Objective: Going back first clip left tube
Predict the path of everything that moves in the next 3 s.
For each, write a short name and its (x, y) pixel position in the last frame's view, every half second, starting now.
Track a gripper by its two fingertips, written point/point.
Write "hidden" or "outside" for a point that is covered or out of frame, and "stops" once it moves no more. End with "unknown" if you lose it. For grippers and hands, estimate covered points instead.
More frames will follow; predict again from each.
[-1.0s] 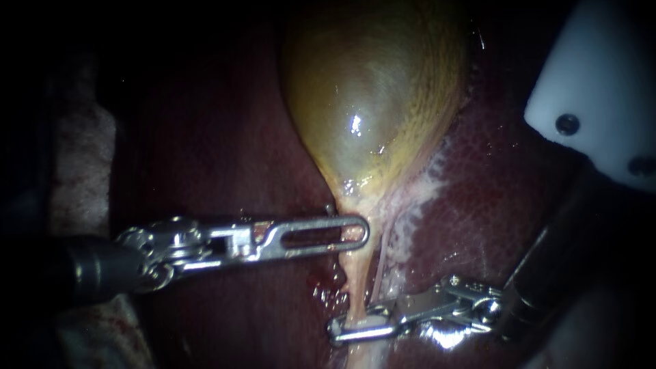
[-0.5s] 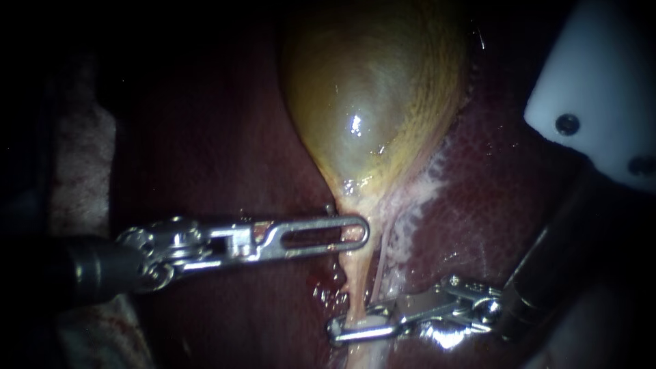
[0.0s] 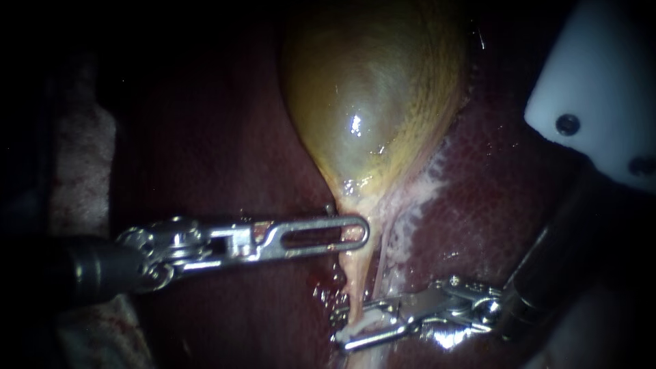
right gripper: (336, 314)/(343, 347) (343, 312)/(356, 353) (383, 291)/(402, 334) (418, 245)/(429, 301) (424, 232)/(434, 290) stops

